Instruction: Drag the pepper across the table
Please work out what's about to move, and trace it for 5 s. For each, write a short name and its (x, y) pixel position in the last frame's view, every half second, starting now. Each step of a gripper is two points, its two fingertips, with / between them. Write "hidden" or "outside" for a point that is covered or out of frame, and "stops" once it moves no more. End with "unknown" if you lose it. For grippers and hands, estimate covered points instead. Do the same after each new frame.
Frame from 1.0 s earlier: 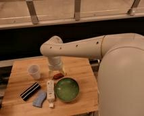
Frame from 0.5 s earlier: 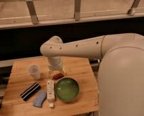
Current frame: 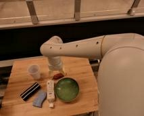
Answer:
robot's right gripper: (51, 76)/(65, 75) (51, 76)/(65, 75) (51, 76)/(65, 75) (48, 75)/(62, 74) (45, 74)/(58, 73) (46, 74)/(59, 73) (49, 73)/(61, 72) (51, 74)/(62, 74) (52, 76)/(63, 76) (52, 76)/(63, 77) (52, 76)/(63, 78)

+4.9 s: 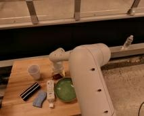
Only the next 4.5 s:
dark red pepper: (59, 76) (60, 76) (58, 76) (55, 77) (55, 77) (53, 78) (56, 75) (63, 70) (71, 72) (75, 72)
robot's right gripper: (53, 76)/(64, 77) (55, 77)/(61, 78) (57, 77)/(58, 77) (55, 76)/(56, 76) (54, 75)/(55, 75) (53, 77)/(54, 77) (56, 75)/(57, 75) (63, 70)/(63, 70) (70, 71)/(71, 71) (77, 72)/(78, 73)

